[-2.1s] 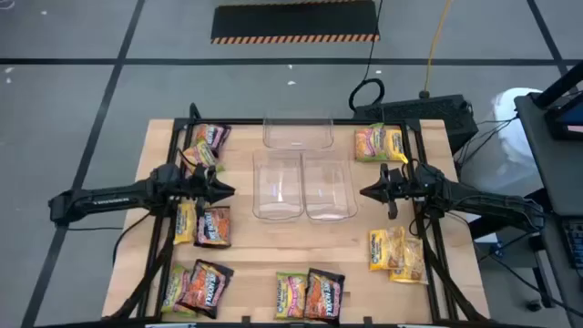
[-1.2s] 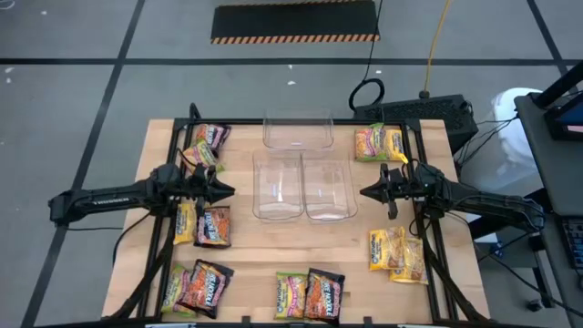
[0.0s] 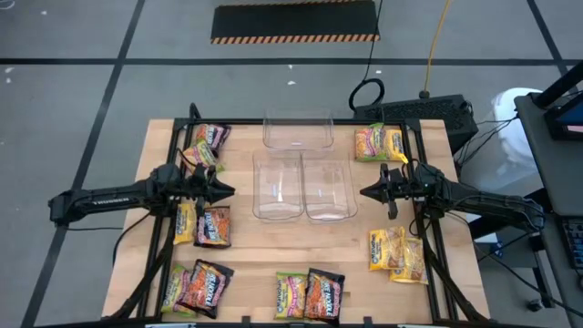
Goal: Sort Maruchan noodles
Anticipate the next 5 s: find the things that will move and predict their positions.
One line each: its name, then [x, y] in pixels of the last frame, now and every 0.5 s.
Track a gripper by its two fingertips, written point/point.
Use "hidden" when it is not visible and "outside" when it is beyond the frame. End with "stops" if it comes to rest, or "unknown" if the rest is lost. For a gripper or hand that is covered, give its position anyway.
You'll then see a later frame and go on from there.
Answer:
robot's right gripper: [360, 193]/[360, 193] [360, 191]/[360, 191] [360, 189]/[360, 189] [360, 186]/[360, 186] [374, 173]/[374, 173] [391, 179]/[391, 179] [400, 199]/[400, 199] [404, 213]/[405, 212] [403, 225]/[406, 221] stops

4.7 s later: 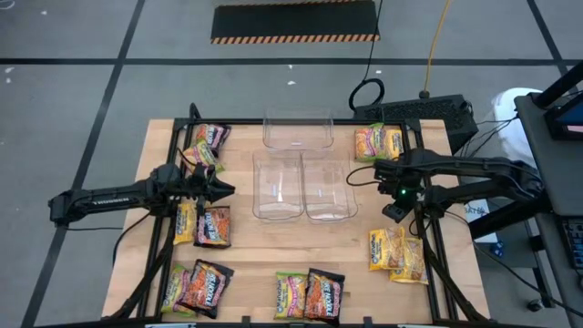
yellow Maruchan noodle packet: [387, 249] [387, 249] [386, 249] [385, 249] [385, 249] [385, 248] [382, 244] [377, 236] [372, 228] [374, 211] [377, 193]
robot's right gripper: [399, 223]/[403, 219] [402, 225]/[406, 221] [403, 231]/[407, 226] [399, 230]/[403, 225] [399, 232]/[402, 228] [398, 232]/[402, 228] [401, 237]/[403, 234] [385, 233]/[385, 233] [383, 218]/[383, 218] [388, 202]/[388, 202] [390, 193]/[390, 193]

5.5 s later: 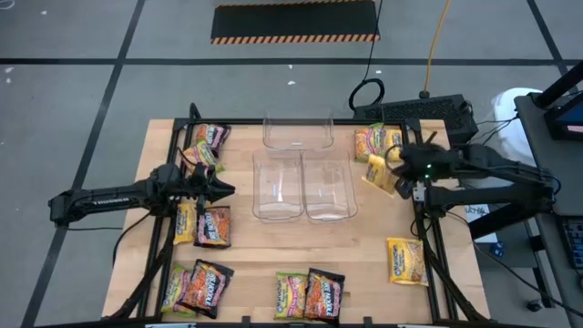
yellow Maruchan noodle packet: [381, 175] [361, 168] [340, 177] [329, 170] [324, 159] stops
robot's right gripper: [391, 171]/[391, 171] [371, 158]/[371, 158] [345, 173]/[345, 173] [335, 163]/[335, 163] [327, 156]/[327, 156] [326, 154]/[326, 154] [330, 147]/[330, 147] [332, 153]/[332, 153] [332, 147]/[333, 146] [332, 140]/[333, 136] [363, 141]/[364, 137]

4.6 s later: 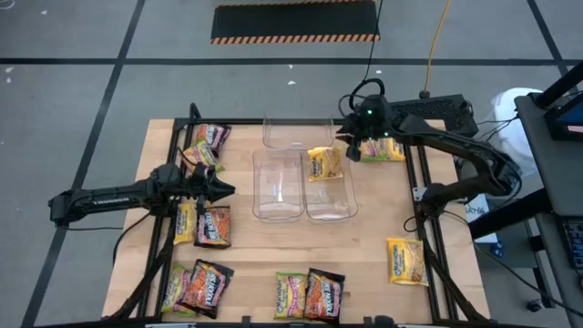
robot's left gripper: [236, 190]/[235, 193] [235, 189]/[235, 192] [229, 180]/[226, 183] [228, 180]/[225, 182] [228, 181]/[225, 181] [227, 182]/[226, 182] [229, 169]/[226, 170] [221, 163]/[218, 166] [227, 163]/[226, 166] [238, 179]/[236, 183] [240, 172]/[240, 175]
robot's right gripper: [336, 136]/[337, 132] [368, 144]/[370, 140] [382, 158]/[384, 154] [380, 159]/[382, 155] [374, 174]/[374, 172] [373, 174]/[373, 172] [372, 173]/[372, 170] [373, 187]/[373, 186] [373, 223]/[372, 221] [360, 244]/[359, 241] [348, 252]/[346, 250]

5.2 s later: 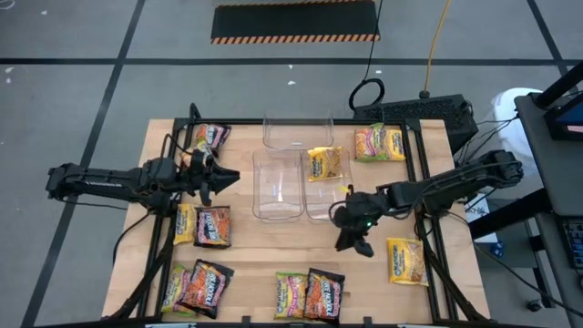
robot's left gripper: [240, 174]/[240, 178] [240, 184]/[239, 188] stops
robot's right gripper: [335, 251]/[334, 248] [328, 262]/[328, 260] [339, 273]/[338, 271] [338, 289]/[338, 288] [336, 285]/[336, 284] [334, 282]/[335, 277] [336, 284]/[336, 278] [331, 282]/[330, 277] [328, 275]/[328, 270] [330, 278]/[330, 272] [327, 280]/[327, 275]

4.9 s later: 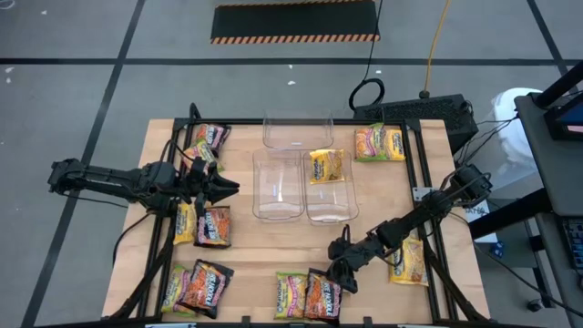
black fire noodle packet: [324, 295] [323, 296] [321, 297] [321, 297] [318, 287] [311, 274] [298, 258] [282, 233] [271, 191] [275, 176] [282, 164]
robot's left gripper: [240, 187]/[239, 191] [240, 187]/[239, 191] [240, 187]/[239, 191] [240, 187]/[239, 191] [240, 187]/[239, 191] [240, 187]/[239, 191] [240, 187]/[239, 191] [240, 187]/[239, 191] [238, 185]/[236, 189] [232, 179]/[231, 184] [232, 171]/[232, 175]
robot's right gripper: [327, 280]/[327, 275] [328, 279]/[328, 274] [325, 283]/[325, 278] [322, 280]/[322, 280] [318, 272]/[318, 272] [314, 261]/[314, 261] [304, 251]/[304, 251] [286, 222]/[286, 222] [280, 179]/[280, 179] [281, 161]/[281, 161] [285, 153]/[285, 153]

